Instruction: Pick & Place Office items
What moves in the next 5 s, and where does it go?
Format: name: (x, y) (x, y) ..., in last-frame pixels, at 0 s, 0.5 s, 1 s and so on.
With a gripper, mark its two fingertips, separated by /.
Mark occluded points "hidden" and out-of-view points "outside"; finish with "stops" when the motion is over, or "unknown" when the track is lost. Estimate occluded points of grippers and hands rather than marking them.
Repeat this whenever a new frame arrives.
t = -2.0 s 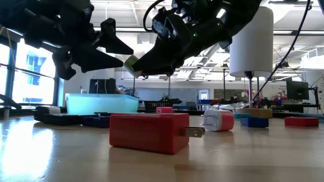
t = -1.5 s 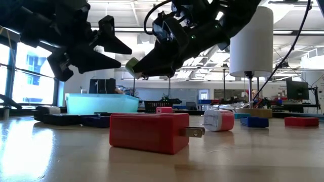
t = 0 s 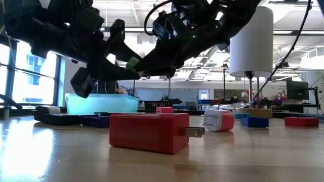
green charger: (136, 67) (136, 64) (123, 51) (117, 64) (107, 86) hidden hidden hidden hidden hidden hidden
robot's left gripper: (146, 63)/(141, 75) (143, 63)/(138, 72) (124, 48)/(126, 54) (120, 56)/(123, 59) (106, 85)/(111, 86) (103, 99)/(109, 99) (106, 100)/(113, 100) (112, 96)/(117, 98) (112, 97)/(118, 99) (112, 94)/(120, 97) (128, 67)/(131, 72)
robot's right gripper: (135, 70)/(136, 75) (142, 70)/(143, 78) (167, 66)/(168, 74) (174, 65)/(173, 73) (172, 63)/(171, 72) (170, 60)/(168, 69) stops

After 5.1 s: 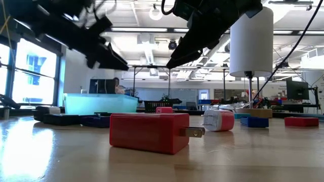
black rectangular device: (62, 119) (62, 119) (62, 119) (62, 119) (62, 119) (65, 118) (71, 115) (69, 115) (95, 101) (117, 75) (138, 48)
robot's left gripper: (128, 63)/(128, 68) (99, 75)/(83, 71) (77, 89)/(59, 84) (76, 90)/(58, 84) (70, 98)/(50, 96) (66, 121)/(45, 124) (70, 125)/(48, 130) (63, 127)/(54, 129) (93, 110)/(90, 111) (132, 59)/(132, 58) (137, 57)/(137, 56)
robot's right gripper: (172, 58)/(168, 67) (173, 54)/(168, 65) (172, 53)/(167, 64) (172, 52)/(167, 64) (172, 52)/(167, 64) (170, 49)/(165, 61) (168, 48)/(164, 60) (168, 47)/(164, 60) (163, 40)/(158, 53) (146, 33)/(149, 42) (145, 33)/(151, 39)

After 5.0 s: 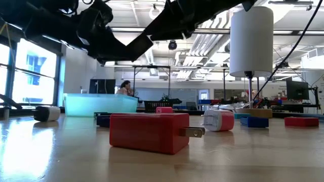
black rectangular device: (138, 48) (140, 44) (141, 38) (146, 44) (158, 61) (161, 81) (159, 81) (158, 85) (157, 92) (156, 98) hidden
robot's left gripper: (137, 57)/(137, 56) (139, 55)/(139, 53) (140, 49)/(140, 48) (140, 50)/(140, 48) (139, 55)/(139, 50) (136, 62)/(137, 57) (135, 67)/(135, 64) (135, 69)/(136, 65) stops
robot's right gripper: (145, 33)/(151, 39) (142, 30)/(146, 38) (143, 31)/(144, 34) (143, 33)/(144, 35) (160, 58)/(161, 57) (164, 77)/(166, 77) (161, 81)/(163, 81) (159, 87)/(160, 87) (156, 92)/(157, 92) (156, 94)/(158, 93) (156, 93)/(161, 93)

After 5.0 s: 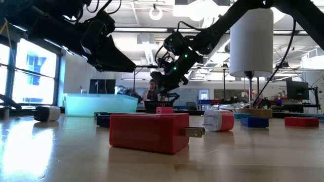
robot's left gripper: (134, 71)/(135, 67) (134, 71)/(135, 67) (133, 72)/(134, 69) (133, 73)/(134, 69) (133, 73)/(134, 70) (132, 74)/(133, 70) (129, 79)/(130, 76) (127, 83)/(126, 80) stops
robot's right gripper: (156, 93)/(161, 93) (153, 73)/(159, 74) (196, 57)/(198, 60) (233, 83)/(234, 84) (181, 70)/(179, 71) (167, 101)/(166, 98) (159, 102)/(159, 99) (164, 102)/(164, 100) (165, 103)/(164, 101) (165, 117)/(164, 115) (165, 117)/(165, 116)

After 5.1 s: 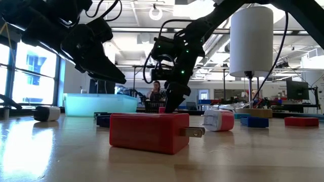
pink charger: (167, 112) (169, 113) (191, 106) (213, 104) (225, 87) (241, 52) (244, 35) (220, 44) (176, 56) (155, 45) (153, 48)
robot's left gripper: (125, 83)/(124, 79) (122, 84)/(117, 83) (125, 80)/(119, 81) (128, 76)/(122, 77) (132, 73)/(120, 71) (132, 64)/(117, 57) (134, 55)/(113, 60) (139, 30)/(121, 56) (136, 13)/(121, 45) (139, 20)/(122, 44) (146, 9)/(133, 28)
robot's right gripper: (165, 118)/(165, 116) (171, 122)/(170, 120) (193, 111)/(190, 108) (217, 110)/(212, 105) (233, 95)/(229, 91) (244, 54)/(241, 54) (253, 37)/(251, 39) (215, 44)/(209, 51) (173, 53)/(168, 62) (148, 40)/(145, 50) (149, 45)/(146, 55)

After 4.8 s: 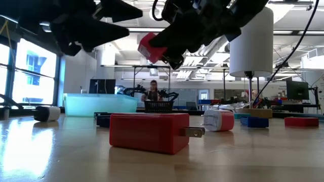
pink charger: (153, 48) (153, 48) (155, 50) (155, 50) (155, 51) (154, 53) (153, 56) (141, 45) (131, 40) (125, 59) hidden
robot's left gripper: (143, 14)/(130, 31) (154, 16)/(141, 34) (159, 28)/(144, 50) (165, 37)/(152, 56) (164, 42)/(154, 56) (161, 45)/(155, 54) (157, 50)/(152, 57) (148, 48)/(148, 53) (129, 29)/(134, 31) (124, 58)/(130, 58) (116, 89)/(122, 89)
robot's right gripper: (150, 46)/(147, 55) (150, 46)/(147, 56) (151, 49)/(148, 58) (151, 49)/(148, 58) (152, 49)/(149, 59) (152, 49)/(149, 59) (149, 52)/(146, 64) (167, 61)/(167, 70) (180, 59)/(183, 64) (188, 67)/(191, 71) (188, 67)/(191, 71)

